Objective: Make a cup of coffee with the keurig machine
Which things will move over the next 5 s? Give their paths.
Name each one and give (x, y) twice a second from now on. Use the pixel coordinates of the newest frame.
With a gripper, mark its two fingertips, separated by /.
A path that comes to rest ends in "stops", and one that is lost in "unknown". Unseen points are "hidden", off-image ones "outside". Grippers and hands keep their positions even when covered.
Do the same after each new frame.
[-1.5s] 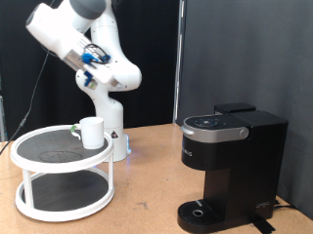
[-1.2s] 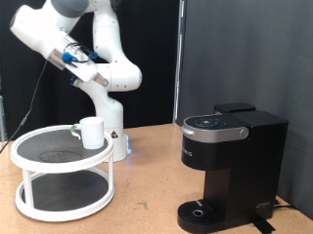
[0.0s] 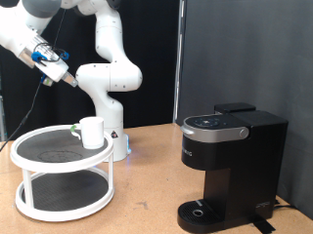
white mug with green-taped handle: (91, 133) (91, 133) (91, 133) (91, 133) (91, 133) (91, 133) (91, 131) (91, 122) (93, 111) (111, 117) (131, 125)
gripper: (76, 85)/(76, 85) (76, 96)/(76, 96) (76, 107)/(74, 110) (77, 119)/(74, 125) (79, 126)/(75, 133) (78, 131)/(76, 136) (77, 133)/(77, 134) (78, 124)/(78, 124) (80, 112)/(80, 112) (97, 118)/(97, 118) (117, 126)/(117, 126)

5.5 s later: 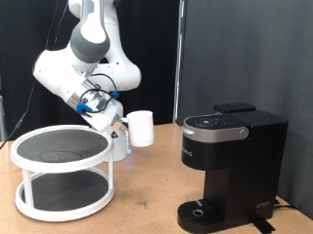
white mug with green-taped handle: (139, 128) (140, 144) (144, 158) (146, 165) (150, 173) (159, 177) (168, 180) (179, 182) (187, 187) (193, 193) (195, 197)
gripper: (126, 129)/(126, 129) (126, 143)/(126, 143) (130, 156)/(130, 156) (131, 163)/(131, 163) (135, 170)/(135, 170) (143, 177)/(143, 177) (154, 178)/(154, 178) (164, 178)/(164, 178) (173, 184)/(173, 184) (179, 191)/(179, 191) (181, 193)/(181, 193)

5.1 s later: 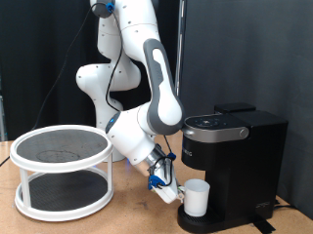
gripper: (181, 193)/(181, 194) (177, 190)/(178, 198) (162, 179)/(163, 192) (161, 172)/(161, 185) (170, 152)/(172, 162) (172, 130)/(175, 138) (174, 118)/(178, 125) (176, 92)/(179, 95) (175, 76)/(178, 77) (182, 69)/(189, 65) (188, 68)/(200, 70)

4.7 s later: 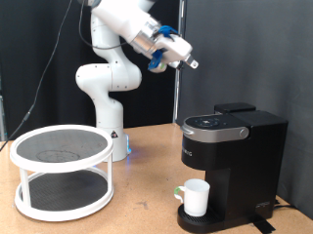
gripper: (184, 69)/(194, 67) (190, 69)/(204, 72) (189, 70)/(205, 72) (203, 72)/(221, 72) (211, 77)/(231, 79) (207, 84)/(228, 87) (203, 92)/(223, 95) (203, 102)/(212, 104) (205, 108)/(206, 108) (204, 113)/(204, 113) (206, 116)/(206, 116)

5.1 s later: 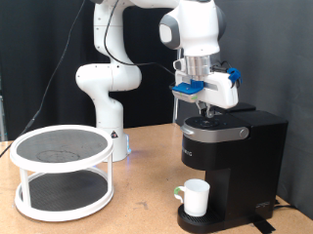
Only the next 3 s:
gripper: (207, 116)/(207, 116) (207, 121)/(207, 121) (207, 122)/(207, 122) (206, 121)/(206, 121) (204, 119)/(204, 119) (202, 120)/(202, 120) (201, 121)/(201, 121)

